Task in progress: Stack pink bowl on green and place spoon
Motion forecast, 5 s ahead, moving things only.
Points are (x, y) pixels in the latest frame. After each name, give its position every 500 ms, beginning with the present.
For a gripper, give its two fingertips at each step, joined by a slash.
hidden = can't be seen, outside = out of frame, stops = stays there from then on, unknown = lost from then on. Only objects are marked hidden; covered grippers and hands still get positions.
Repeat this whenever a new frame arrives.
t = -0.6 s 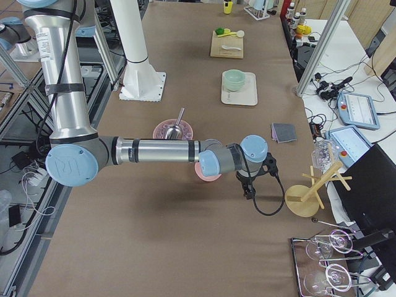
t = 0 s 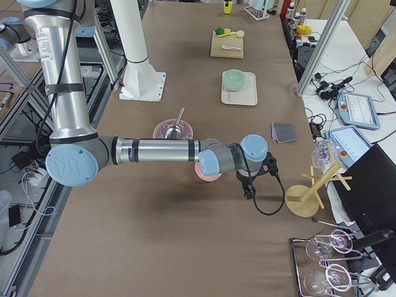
small pink bowl: (209, 170) (209, 170) (209, 170) (209, 170) (209, 170) (209, 170) (209, 170) (213, 163) (231, 136) (244, 105) (241, 72)
right gripper: (247, 199)/(250, 197) (248, 200)/(250, 198) (249, 202)/(250, 199) (247, 200)/(248, 197) (241, 195)/(242, 192) (227, 192)/(227, 188) (216, 188)/(216, 184) (218, 178)/(218, 174) (233, 149)/(233, 145) (242, 117)/(243, 114) (235, 80)/(236, 77)
left gripper: (226, 5)/(230, 5) (226, 5)/(230, 5) (226, 5)/(230, 5) (226, 5)/(230, 5) (226, 5)/(230, 5) (226, 5)/(230, 5) (226, 5)/(230, 5) (226, 7)/(230, 7) (229, 13)/(230, 12) (231, 20)/(231, 18) (232, 29)/(232, 27)

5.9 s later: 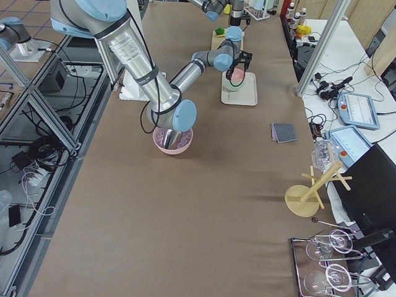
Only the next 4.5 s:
white spoon: hidden hidden hidden (232, 50) (237, 57) (240, 64) (241, 71) stops
right gripper: (228, 80)/(230, 77) (230, 84)/(232, 82) (232, 89)/(234, 87) (234, 97)/(237, 95) (240, 122)/(242, 119) (243, 138)/(245, 136) (242, 146)/(244, 144) (243, 158)/(245, 156) (244, 171)/(246, 169) (245, 185)/(247, 182)
left gripper: (235, 42)/(235, 40) (235, 45)/(235, 42) (236, 47)/(236, 45) (237, 51)/(237, 49) (241, 59)/(241, 56) (242, 62)/(242, 59) (240, 61)/(240, 58) outside outside outside

